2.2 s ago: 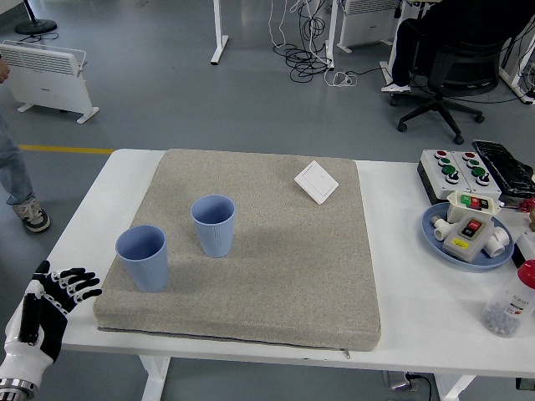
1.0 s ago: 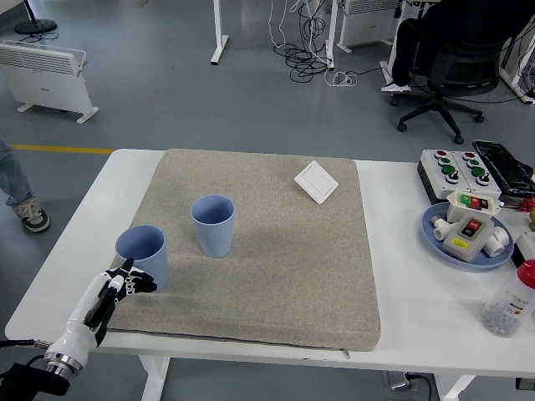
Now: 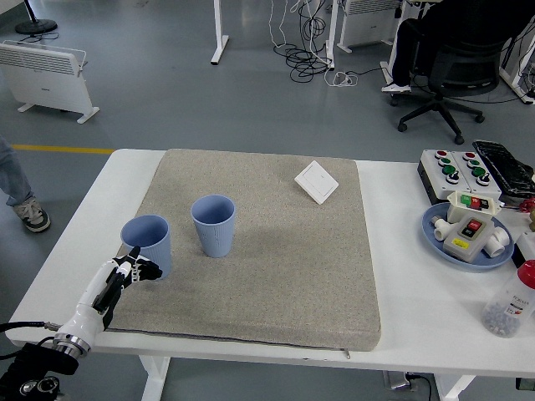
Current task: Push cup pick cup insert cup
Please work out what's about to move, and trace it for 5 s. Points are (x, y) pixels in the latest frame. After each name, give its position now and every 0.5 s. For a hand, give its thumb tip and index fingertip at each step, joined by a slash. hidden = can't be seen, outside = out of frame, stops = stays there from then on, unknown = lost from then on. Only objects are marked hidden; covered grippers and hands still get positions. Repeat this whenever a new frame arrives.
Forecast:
blue ribbed plastic cup: (148, 246) (153, 236) (156, 227) (158, 220) (159, 214) (158, 210) (159, 208) stops
black and white robot hand: (137, 248)/(157, 267) (149, 236)/(167, 255) (157, 226)/(174, 244) (163, 218)/(179, 236) (167, 211)/(181, 230) (163, 210)/(176, 229) (159, 207)/(172, 227) (159, 205)/(173, 224) (155, 205)/(169, 225) (173, 192)/(179, 204) (206, 169)/(201, 167)

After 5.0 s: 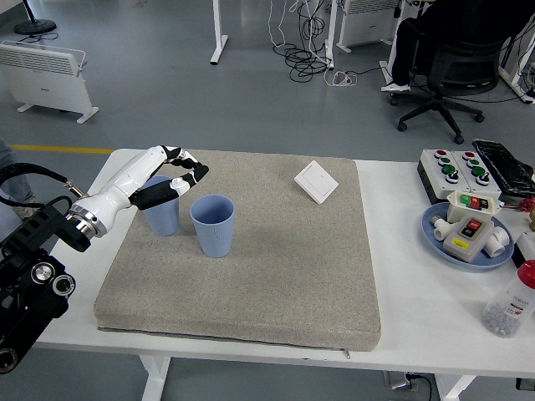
blue ribbed plastic cup: (214, 225) (214, 225) (214, 225) (214, 225) (213, 225) (213, 223) (215, 203) (173, 149) (152, 150) (151, 160) (153, 167)
black and white robot hand: (206, 169)/(201, 167) (246, 219)/(244, 158) (239, 235)/(245, 178) (230, 242)/(240, 188) (223, 243)/(236, 196) (217, 237)/(231, 197) (219, 218)/(234, 176) (178, 163)/(187, 118) (158, 163)/(164, 118) (157, 171)/(163, 128) (158, 178)/(164, 136)

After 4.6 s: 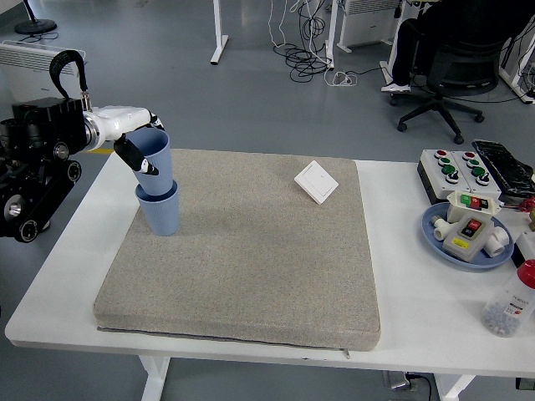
blue ribbed plastic cup: (151, 161) (153, 169) (155, 172) (157, 193) (158, 198) stops
black and white robot hand: (157, 173)/(163, 129) (158, 180)/(165, 137) (162, 182)/(167, 139) (171, 171)/(164, 120) (143, 97)/(130, 77) (86, 109)/(96, 102) (33, 150)/(68, 146) (24, 201)/(56, 194) (27, 234)/(56, 226) (28, 230)/(57, 223) (30, 228)/(59, 221)

